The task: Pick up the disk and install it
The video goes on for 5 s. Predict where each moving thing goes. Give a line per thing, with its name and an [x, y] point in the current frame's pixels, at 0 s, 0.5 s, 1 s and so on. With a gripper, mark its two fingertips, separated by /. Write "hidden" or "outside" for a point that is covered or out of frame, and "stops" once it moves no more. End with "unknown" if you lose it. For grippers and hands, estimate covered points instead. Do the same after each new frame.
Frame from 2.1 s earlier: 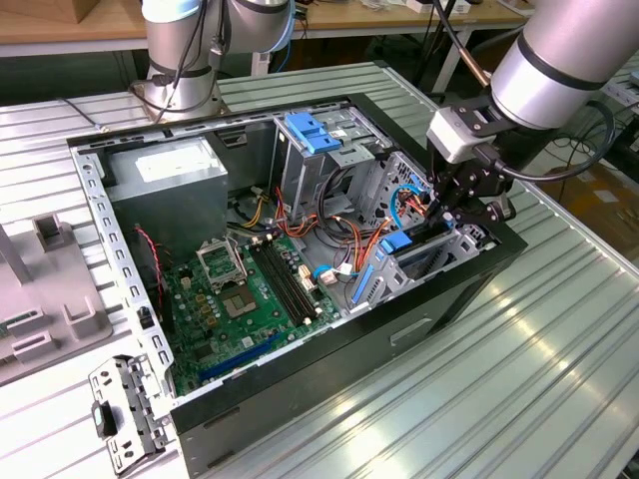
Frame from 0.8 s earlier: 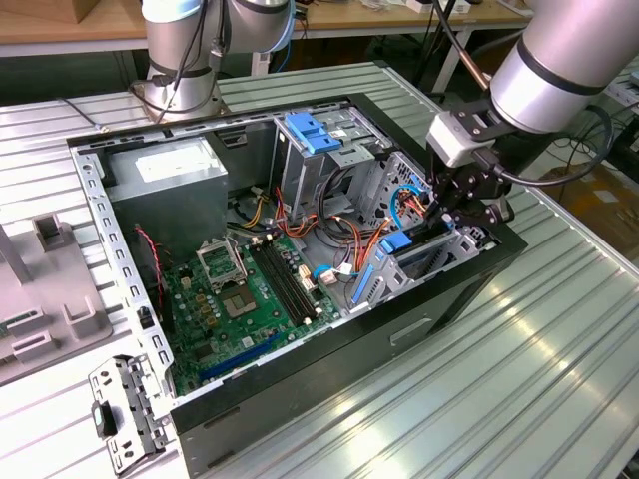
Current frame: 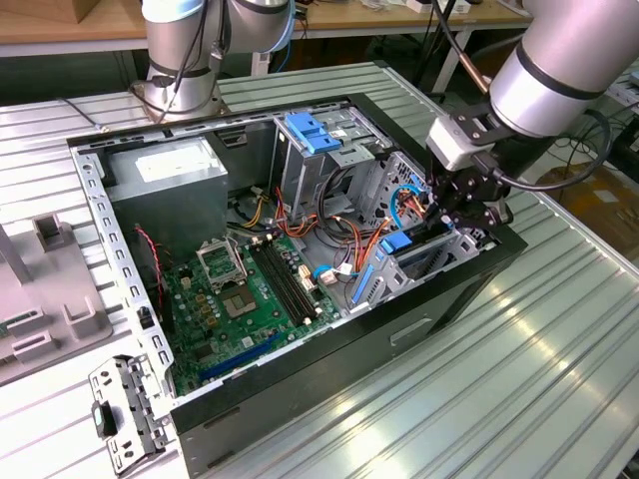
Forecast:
gripper: [434, 220]/[437, 224] [434, 220]/[437, 224] [432, 218]/[439, 227] [435, 213]/[441, 222] [435, 213]/[438, 217] [434, 217]/[435, 217] [434, 217]/[435, 217] [436, 214]/[436, 215] [439, 213]/[439, 213] [443, 211]/[443, 211] [446, 208]/[446, 208]

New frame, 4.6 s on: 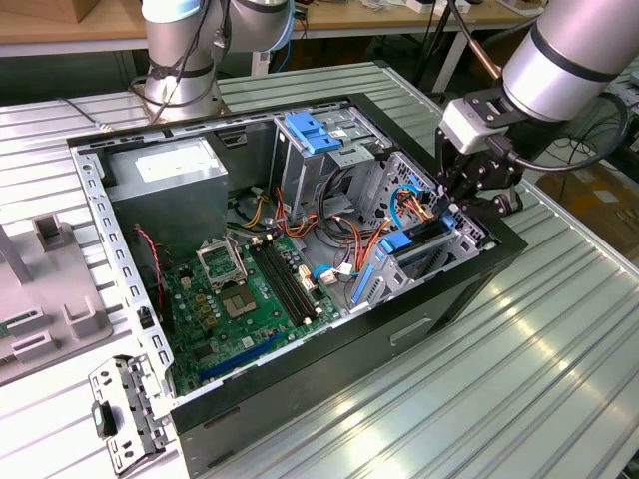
gripper: [444, 210]/[444, 211] [446, 207]/[447, 208] [447, 207]/[447, 207] [447, 207]/[447, 207] [447, 207]/[447, 207] [443, 201]/[451, 213] [441, 199]/[453, 215] [439, 191]/[451, 208] [437, 185]/[449, 202] [433, 182]/[445, 199] [425, 183]/[437, 200]

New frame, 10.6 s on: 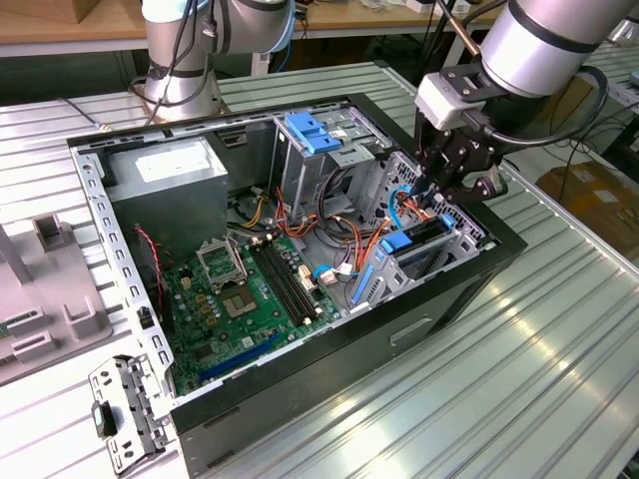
gripper: [422, 191]/[430, 203] [424, 192]/[433, 204] [431, 200]/[440, 211] [429, 202]/[439, 213] [429, 203]/[438, 214] [432, 206]/[435, 210] [432, 206]/[435, 210] [431, 207]/[434, 211] [428, 209]/[431, 213] stops

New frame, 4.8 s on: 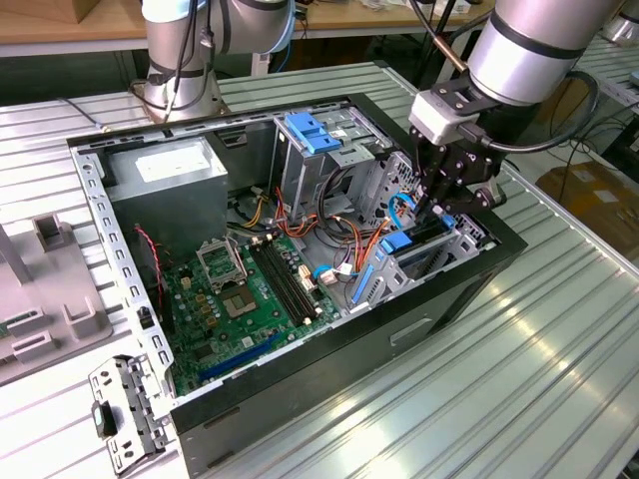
gripper: [426, 212]/[429, 216] [426, 214]/[429, 218] [426, 217]/[429, 220] [425, 221]/[428, 225] [425, 221]/[428, 225] [422, 217]/[432, 229] [424, 213]/[435, 225] [427, 208]/[438, 220] [428, 209]/[434, 216] [428, 215]/[429, 215] [426, 218]/[426, 218]

